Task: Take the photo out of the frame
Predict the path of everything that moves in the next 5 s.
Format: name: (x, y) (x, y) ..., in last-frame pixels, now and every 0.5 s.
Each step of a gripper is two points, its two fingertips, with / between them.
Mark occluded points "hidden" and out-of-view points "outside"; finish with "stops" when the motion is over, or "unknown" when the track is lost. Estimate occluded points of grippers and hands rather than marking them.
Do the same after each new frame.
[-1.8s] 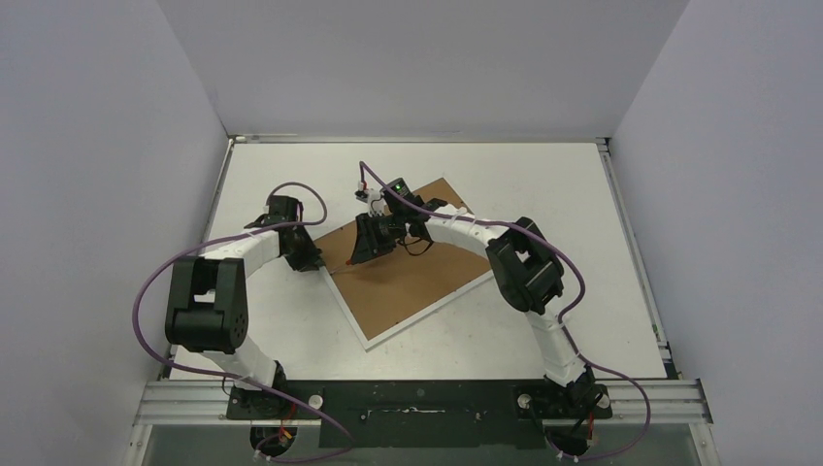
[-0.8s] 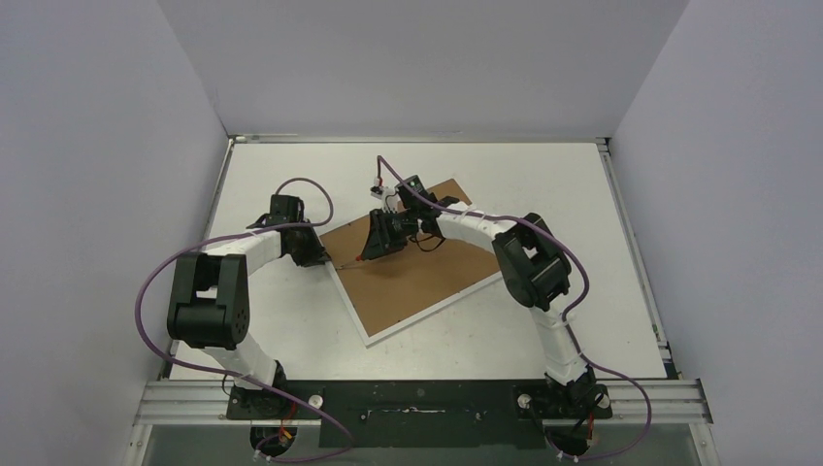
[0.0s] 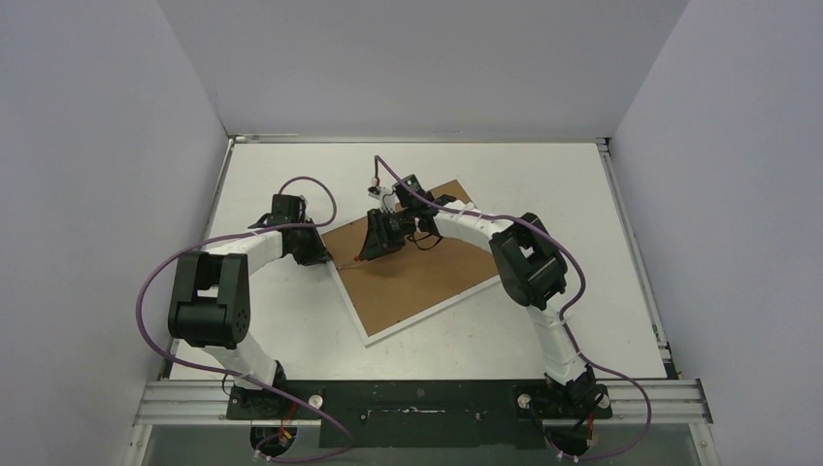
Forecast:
white picture frame with brown backing: (411, 261) (416, 261) (420, 260) (428, 264) (454, 282) (462, 284) (462, 284) (465, 271) (467, 265) stops
red-handled screwdriver: (359, 257) (356, 257) (352, 256) (364, 256) (428, 259) hidden hidden hidden hidden hidden hidden
robot's left gripper: (329, 258)/(330, 257) (331, 257)/(332, 256) (334, 253)/(335, 252) (339, 258)/(340, 257) (365, 296)/(366, 295) (342, 293)/(369, 286) (353, 271)/(379, 268) (356, 281)/(379, 279) (372, 310)/(387, 311) (365, 271)/(389, 272) (372, 283)/(383, 285)
robot's right gripper: (360, 259)/(364, 259) (357, 256)/(361, 256) (345, 258)/(350, 255) (359, 262)/(365, 259) (423, 258)/(429, 257) (515, 267)/(522, 268) (563, 293)/(569, 297) (546, 279)/(552, 283) (539, 271)/(545, 273) stops

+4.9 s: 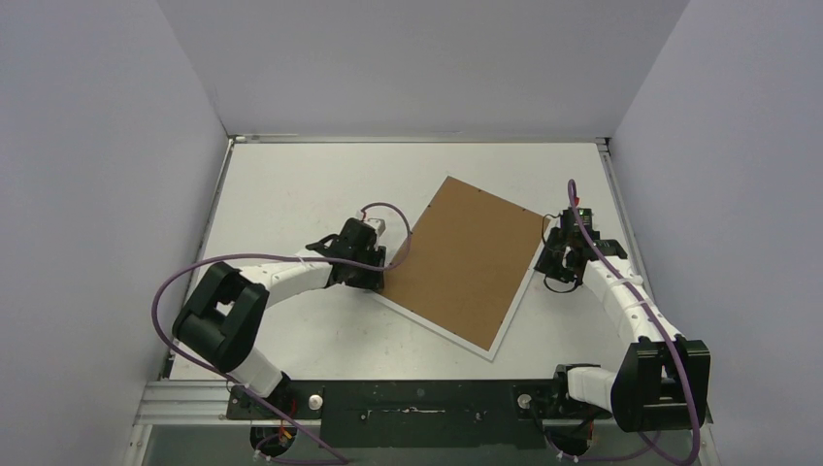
white picture frame with brown backing: (467, 264) (465, 271) (464, 277) (462, 281) (460, 281) (460, 281) (460, 281) (460, 281) (458, 279) (453, 276) (448, 272)
red-handled screwdriver: hidden hidden hidden (476, 290) (435, 313) (425, 312) stops
robot's left gripper: (373, 283)/(382, 284) (387, 313)/(388, 313) (392, 344)/(392, 344) (384, 349)/(384, 349) (369, 352)/(382, 350) (369, 350)/(384, 349) (371, 349)/(389, 348) (376, 345)/(395, 344) (389, 341)/(393, 340) stops
robot's right gripper: (538, 269)/(543, 272) (536, 269)/(542, 272) (536, 259)/(542, 261) (476, 294)/(480, 296) (433, 312)/(437, 312) (425, 313)/(429, 313) stops

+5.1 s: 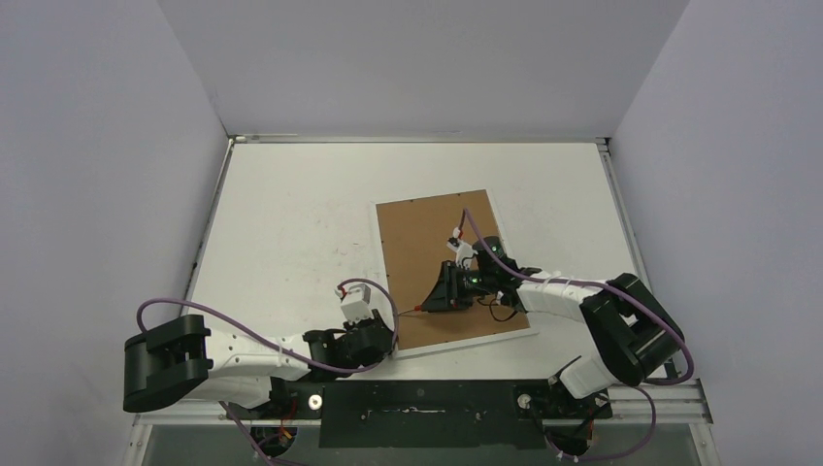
white picture frame with brown backing: (447, 272) (440, 268) (433, 268) (432, 268) (430, 270) (428, 273) (428, 273) (428, 273) (428, 273) (429, 273) (435, 277)
red-handled screwdriver: (422, 308) (413, 303) (396, 296) (396, 298) (408, 294) (435, 282) (431, 282) (427, 283) (422, 286) (415, 290) (410, 288)
robot's left gripper: (391, 339)/(394, 339) (390, 340)/(393, 339) (388, 340)/(391, 339) (387, 341)/(390, 340) (381, 344)/(385, 343) (357, 336)/(376, 334) (327, 286)/(349, 275) (328, 215)/(348, 206) (337, 233)/(353, 227) (347, 226)/(349, 225) (356, 234)/(357, 233)
robot's right gripper: (422, 309)/(425, 310) (414, 304)/(418, 304) (392, 298)/(397, 295) (383, 301)/(388, 298) (414, 287)/(420, 285) (435, 278)/(440, 278) (428, 274)/(433, 274) (424, 280)/(428, 281) (419, 283)/(424, 283) (413, 286)/(418, 285) (409, 286)/(413, 286)

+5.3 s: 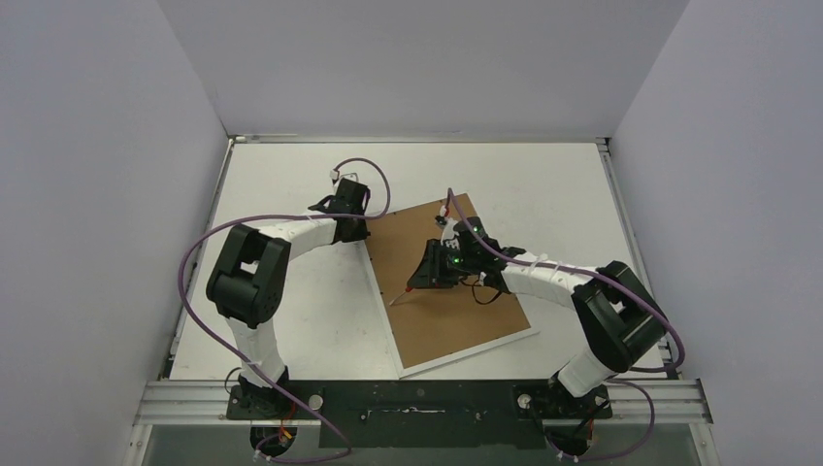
robot's left gripper: (360, 235)/(362, 235) (361, 235)/(362, 235) (361, 235)/(362, 235) (361, 236)/(362, 235) (362, 235)/(364, 234) (368, 235)/(370, 234) (368, 234)/(370, 234) (368, 234)/(370, 234) (371, 234)/(372, 233) (367, 247)/(375, 243) (368, 281)/(379, 275)

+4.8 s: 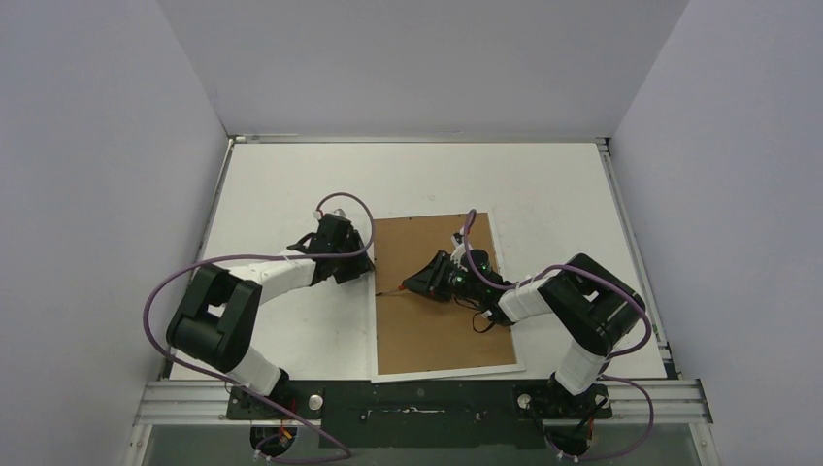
red-handled screwdriver: (403, 287) (406, 285) (405, 285) (397, 282) (390, 283) (379, 282) (383, 283) (405, 279) (415, 270) (408, 261) (406, 257)
robot's left gripper: (361, 273)/(373, 267) (377, 277)/(379, 276) (376, 277)/(378, 275) (372, 275)/(374, 273) (371, 275)/(372, 274) (371, 275)/(372, 274) (371, 282)/(372, 281) (372, 284)/(372, 284) (372, 289)/(375, 287) (375, 287)/(379, 285) (375, 285)/(382, 281)
robot's right gripper: (405, 283)/(408, 285) (407, 281)/(411, 283) (404, 283)/(408, 285) (394, 280)/(398, 281) (383, 280)/(389, 281) (375, 285)/(381, 284) (379, 291)/(386, 290) (413, 286)/(419, 287) (414, 258)/(418, 260) (405, 257)/(408, 259) (406, 255)/(410, 257)

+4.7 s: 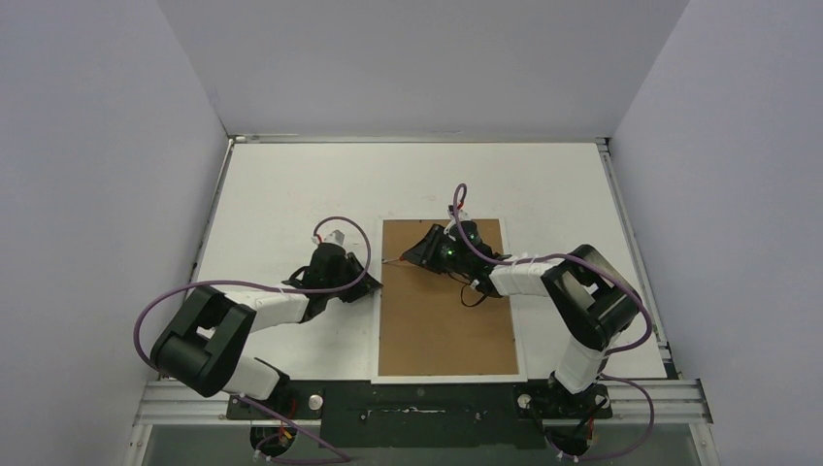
red-handled screwdriver: (405, 257) (407, 256) (409, 255) (407, 253) (404, 249) (398, 246) (397, 244) (406, 241) (413, 240) (405, 242) (398, 243)
robot's right gripper: (404, 256)/(408, 258) (413, 252)/(416, 254) (408, 252)/(412, 254) (406, 251)/(410, 253) (403, 248)/(407, 250) (394, 243)/(398, 242) (386, 243)/(391, 241) (380, 245)/(385, 242) (415, 229)/(421, 228) (402, 245)/(407, 245) (393, 243)/(399, 243)

